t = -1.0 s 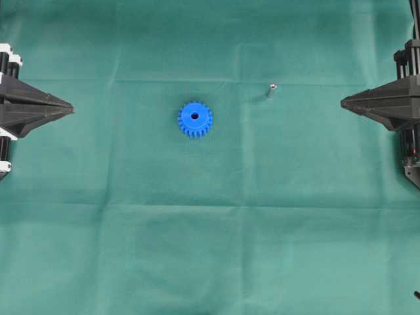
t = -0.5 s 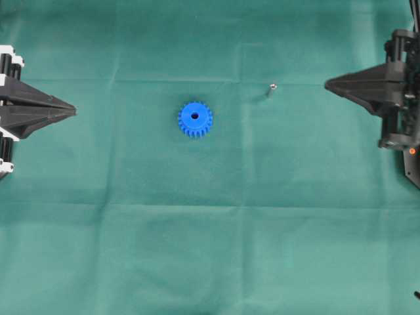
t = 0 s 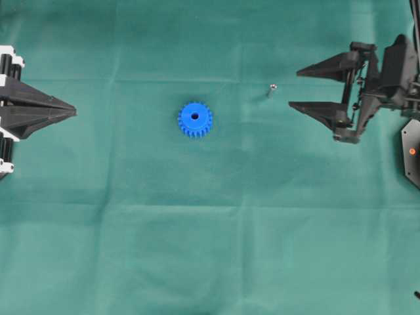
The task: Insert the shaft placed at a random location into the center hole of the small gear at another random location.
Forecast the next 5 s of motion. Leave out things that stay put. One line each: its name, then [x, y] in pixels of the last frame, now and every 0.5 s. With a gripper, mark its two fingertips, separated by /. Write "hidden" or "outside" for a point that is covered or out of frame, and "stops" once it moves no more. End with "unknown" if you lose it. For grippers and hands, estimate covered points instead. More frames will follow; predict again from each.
small metal shaft: [272, 91] [272, 91] [272, 90] [271, 89] [273, 80] [266, 81] [227, 92] [200, 98] [196, 102] stops
robot's right gripper: [287, 103]/[294, 68] [267, 99]/[276, 69] [261, 94]/[269, 73] [264, 86]/[265, 81] [264, 77]/[266, 72] [260, 78]/[262, 72] [216, 92]/[217, 86] [185, 98]/[186, 92] [185, 103]/[186, 97] [184, 105]/[185, 99] [182, 102]/[184, 96]

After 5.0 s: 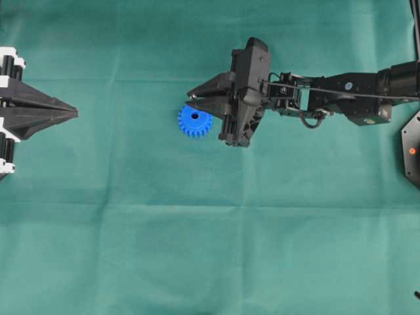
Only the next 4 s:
small metal shaft: [194, 102] [194, 108] [195, 112] [195, 115] stops
robot's right gripper: [183, 101]/[184, 95] [183, 111]/[184, 105] [184, 113]/[185, 107] [184, 116]/[185, 110] [184, 116]/[185, 110] [182, 131]/[187, 97] [178, 123]/[184, 88] [187, 122]/[192, 87] [223, 125]/[228, 90]

